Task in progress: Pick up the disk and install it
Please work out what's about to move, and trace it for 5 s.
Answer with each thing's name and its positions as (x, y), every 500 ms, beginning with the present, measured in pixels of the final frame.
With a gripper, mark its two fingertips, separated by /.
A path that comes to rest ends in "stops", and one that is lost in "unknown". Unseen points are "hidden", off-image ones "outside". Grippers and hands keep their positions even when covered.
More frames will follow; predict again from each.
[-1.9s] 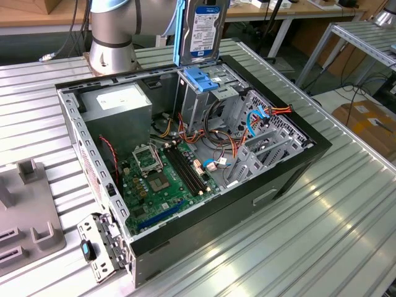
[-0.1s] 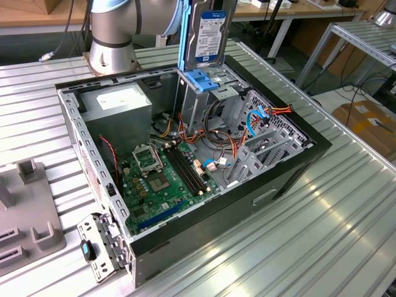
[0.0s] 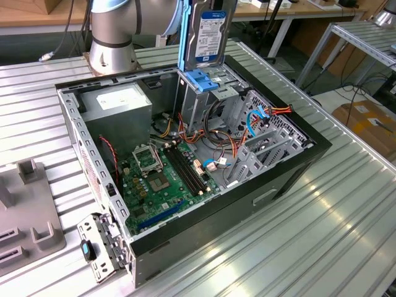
hard disk in blue caddy: (206, 30) (212, 36) (217, 41) (223, 46) (228, 50) (233, 54) (238, 58) (243, 62) stops
gripper: (209, 5)/(217, 9) (214, 9)/(222, 14) (220, 14)/(229, 19) (227, 19)/(236, 25) (231, 23)/(240, 28) (236, 26)/(245, 32) (241, 31)/(251, 37) (247, 35)/(257, 42) stops

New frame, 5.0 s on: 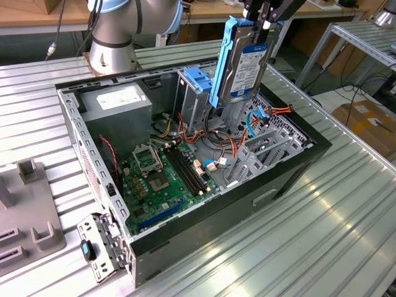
hard disk in blue caddy: (245, 63) (252, 62) (259, 61) (265, 67) (271, 74) (277, 81) (283, 88) (286, 93) (286, 97) (285, 99) (283, 103)
gripper: (250, 35)/(260, 42) (259, 34)/(270, 40) (265, 34)/(275, 41) (272, 40)/(283, 47) (279, 45)/(290, 52) (286, 50)/(298, 57) (297, 58)/(309, 65) (300, 62)/(312, 70) (300, 66)/(311, 75) (298, 68)/(309, 76) (297, 73)/(309, 82)

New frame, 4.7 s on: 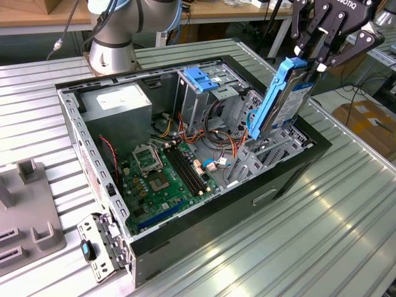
hard disk in blue caddy: (284, 100) (282, 105) (281, 108) (280, 110) (279, 112) (277, 115) (275, 118) (273, 123) (270, 127) (267, 132) (263, 138)
gripper: (298, 70)/(309, 79) (297, 76)/(308, 85) (296, 79)/(307, 88) (294, 83)/(305, 92) (294, 84)/(305, 93) (293, 86)/(304, 95) (290, 90)/(301, 99) (287, 95)/(297, 104) (283, 101)/(293, 110) (280, 106)/(290, 115) (276, 112)/(285, 121)

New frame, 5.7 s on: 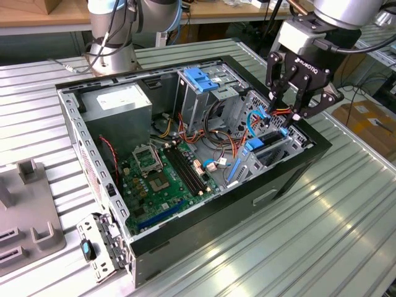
gripper: (274, 112)/(286, 122) (273, 111)/(287, 124) (270, 115)/(284, 129) (268, 120)/(282, 133) (268, 120)/(282, 133) (268, 120)/(282, 133) (268, 119)/(282, 132) (267, 115)/(281, 128) (270, 113)/(283, 125) (269, 116)/(282, 128) (268, 117)/(281, 129)

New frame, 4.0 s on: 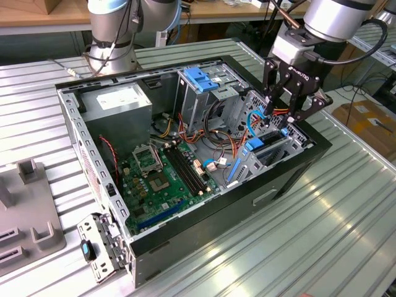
gripper: (270, 113)/(283, 125) (269, 116)/(282, 128) (268, 117)/(281, 129) (268, 118)/(281, 129) (273, 123)/(275, 125) (273, 123)/(275, 125) stops

